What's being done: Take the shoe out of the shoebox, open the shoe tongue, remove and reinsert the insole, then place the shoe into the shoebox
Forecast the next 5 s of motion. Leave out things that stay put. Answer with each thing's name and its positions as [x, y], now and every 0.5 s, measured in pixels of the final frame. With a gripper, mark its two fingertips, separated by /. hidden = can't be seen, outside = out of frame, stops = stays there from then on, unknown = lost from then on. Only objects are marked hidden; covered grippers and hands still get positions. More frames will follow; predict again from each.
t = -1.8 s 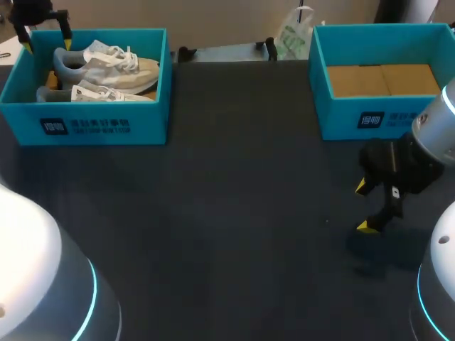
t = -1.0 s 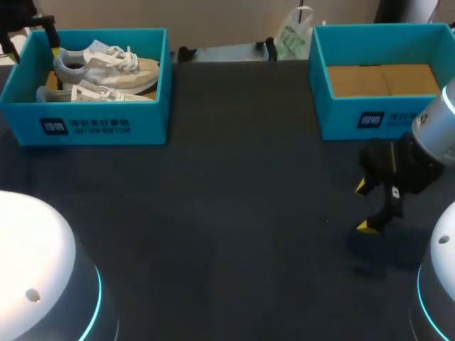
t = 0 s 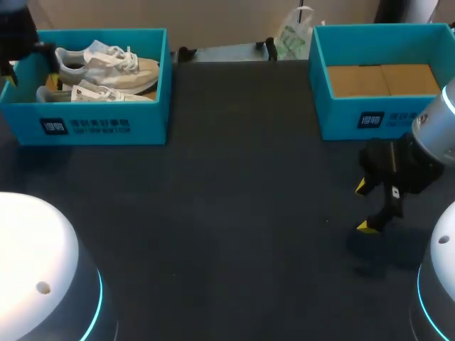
white sneaker with black logo: [96, 104] [96, 104] [96, 104] [96, 104] [96, 104] [96, 104] [94, 103] [92, 102] [87, 97] [79, 89] [79, 85]
robot's left gripper: [54, 83]/[18, 85] [54, 91]/[19, 92] [56, 101]/[22, 102] [56, 108]/[27, 108] [55, 112]/[29, 112] [56, 116]/[33, 116] [50, 119]/[37, 119] [45, 115]/[37, 115] [37, 108]/[29, 108] [30, 98]/[22, 99] [29, 96]/[22, 96]

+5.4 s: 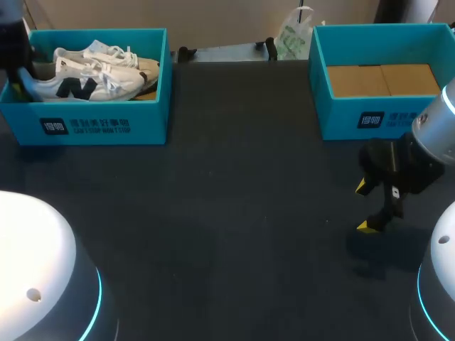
white sneaker with black logo: [80, 82] [70, 62] [64, 49] [71, 58] [91, 95] [116, 134] [134, 151] [188, 191] [198, 199] [222, 214] [247, 226]
robot's left gripper: [30, 91]/[23, 91] [16, 70]/[8, 71] [2, 52]/outside [5, 59]/outside [26, 99]/[17, 99] [49, 142]/[39, 142] [55, 152]/[45, 152] [114, 189]/[105, 189] [124, 190]/[115, 190] [152, 205]/[144, 205] [179, 218]/[171, 217]

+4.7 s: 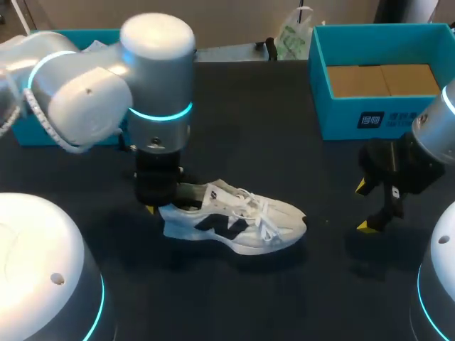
white sneaker with black logo: [232, 218] [257, 232] [267, 236] [276, 240] stops
robot's left gripper: [162, 211]/[153, 210] [188, 221]/[180, 220] [200, 223]/[192, 222] [210, 225]/[202, 224] [215, 226]/[207, 225] [230, 226]/[201, 221] [240, 211]/[200, 210] [217, 185]/[175, 197] [189, 179]/[151, 199] [176, 177]/[145, 209] [169, 176]/[148, 212]

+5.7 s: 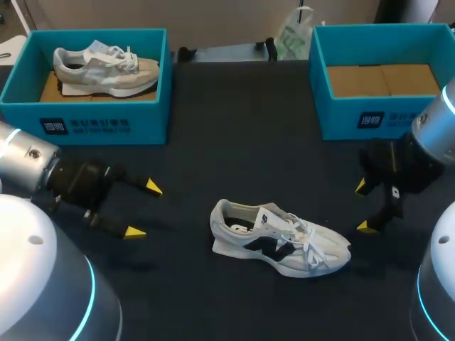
robot's left gripper: [159, 198]/[145, 234] [161, 204]/[153, 235] [159, 209]/[154, 241] [168, 215]/[167, 247] [181, 210]/[181, 241] [194, 207]/[192, 238] [212, 208]/[206, 239] [220, 211]/[212, 241] [227, 214]/[217, 244] [235, 216]/[225, 245] [240, 218]/[229, 247]

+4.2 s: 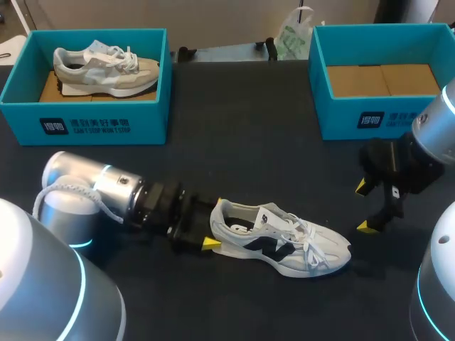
white sneaker with black logo: [279, 240] [279, 240] [279, 240] [279, 240] [279, 236] [271, 229] [268, 228] stops
robot's left gripper: [230, 214]/[220, 244] [237, 217]/[227, 247] [242, 217]/[232, 247] [248, 219]/[238, 250] [249, 220]/[241, 248] [238, 216]/[234, 244] [231, 216]/[230, 244] stops
robot's right gripper: [362, 229]/[360, 196] [362, 229]/[360, 196] [362, 229]/[360, 196] [362, 229]/[360, 196] [362, 229]/[360, 196] [362, 229]/[360, 196] [362, 229]/[360, 196] [362, 229]/[360, 196] [354, 221]/[360, 191] [329, 208]/[354, 186] [304, 200]/[341, 185]

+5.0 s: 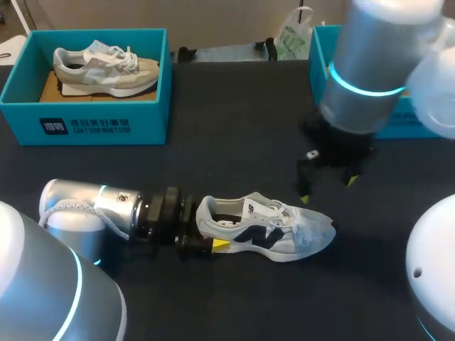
robot's right gripper: [304, 200]/[341, 185] [278, 196]/[323, 193] [262, 202]/[306, 201] [247, 204]/[289, 201] [227, 207]/[268, 200] [227, 216]/[266, 206] [233, 222]/[268, 208] [240, 222]/[274, 207] [252, 222]/[286, 208] [260, 221]/[296, 210] [262, 218]/[291, 212]

